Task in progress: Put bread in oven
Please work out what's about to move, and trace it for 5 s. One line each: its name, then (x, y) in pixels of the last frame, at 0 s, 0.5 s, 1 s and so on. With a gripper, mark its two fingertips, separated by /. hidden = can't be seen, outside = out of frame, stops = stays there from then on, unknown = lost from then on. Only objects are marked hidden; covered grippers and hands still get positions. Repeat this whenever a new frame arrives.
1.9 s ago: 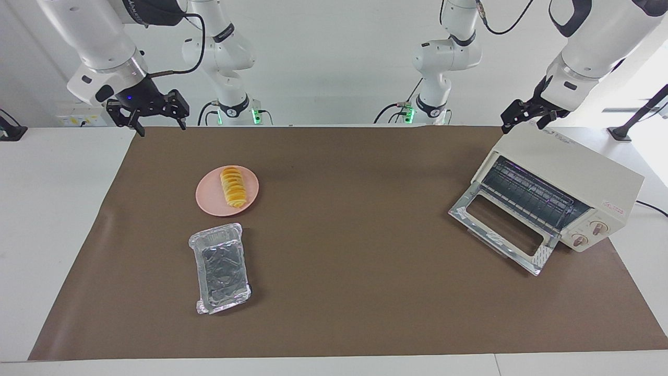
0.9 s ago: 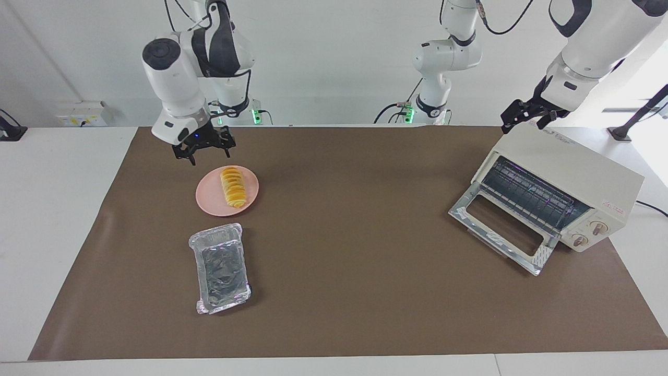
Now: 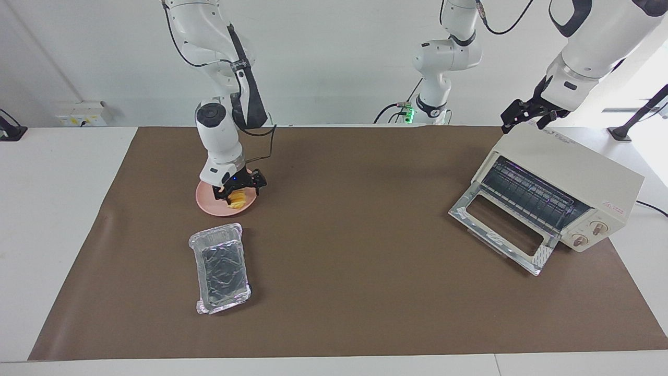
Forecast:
yellow bread loaf: (234, 187) (234, 187) (233, 186) (226, 188) (213, 215) (215, 248) (221, 273) (222, 276) (222, 276) (219, 275) (221, 268)
robot's right gripper: (229, 204)/(255, 196) (227, 204)/(253, 196) (234, 205)/(243, 202) (226, 198)/(230, 197) (210, 223)/(214, 222) (211, 275)/(215, 274) (218, 293)/(222, 292) (203, 290)/(228, 284) (173, 293)/(208, 283) (191, 289)/(211, 283) (201, 280)/(201, 280)

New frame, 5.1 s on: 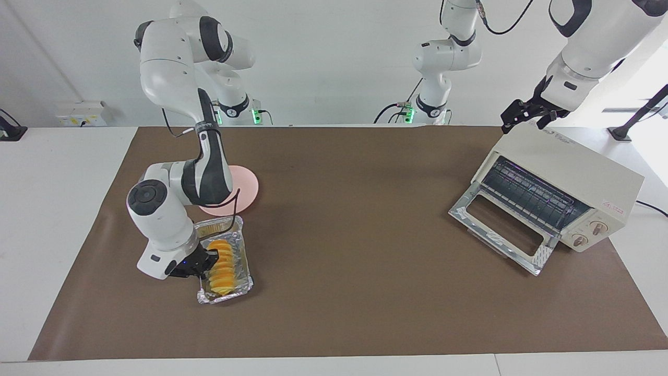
yellow bread loaf: (221, 266) (246, 242) (331, 224) (368, 220) stops
aluminium foil tray: (221, 259) (247, 235) (335, 218) (373, 214) stops
robot's right gripper: (201, 277)/(202, 277) (230, 249)/(230, 249) (332, 223)/(332, 223) (352, 227)/(352, 227) (340, 213)/(359, 212) (228, 200)/(264, 196) (176, 158)/(213, 154) (137, 134)/(176, 132) (122, 126)/(161, 124) stops

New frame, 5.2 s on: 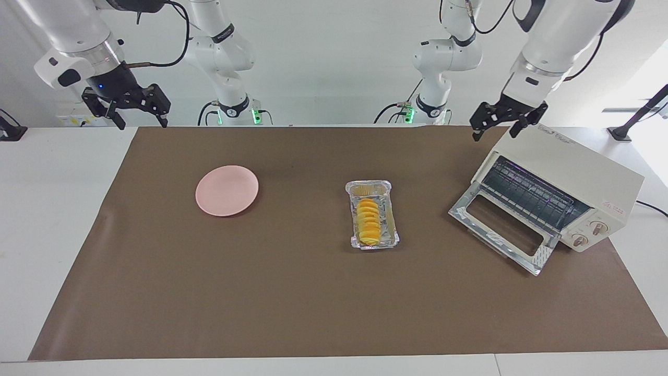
yellow bread loaf: (368, 221) (368, 221) (368, 221) (368, 221) (367, 221) (426, 230) (499, 231) (529, 218) (537, 209) (533, 206) (529, 203)
aluminium foil tray: (373, 215) (373, 215) (373, 215) (372, 215) (371, 215) (427, 223) (498, 224) (530, 213) (540, 206) (536, 202) (531, 199)
robot's left gripper: (468, 141)/(501, 137) (368, 183)/(399, 178) (349, 226)/(376, 219) (335, 221)/(360, 214) (348, 219)/(351, 218) (401, 237)/(401, 236) (494, 235)/(494, 235) (509, 223)/(510, 223) (519, 209)/(519, 209) (510, 207)/(511, 207) (510, 205)/(510, 205)

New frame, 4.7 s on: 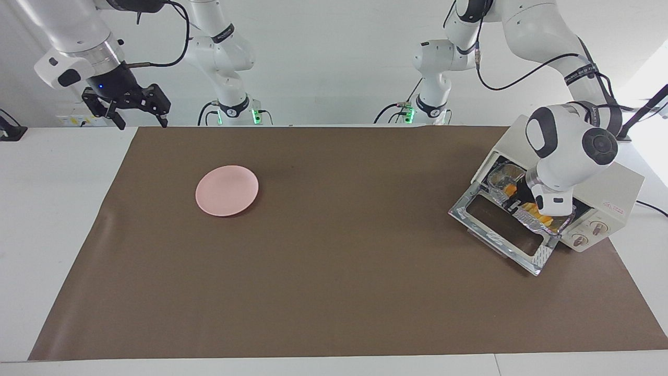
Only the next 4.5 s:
robot's left gripper: (508, 207)/(508, 207) (509, 204)/(509, 203) (507, 202)/(507, 201) (508, 211)/(518, 198) (517, 218)/(535, 199) (528, 201)/(552, 185) (534, 143)/(565, 133) (524, 141)/(557, 137) (527, 140)/(560, 137) (520, 141)/(554, 139)

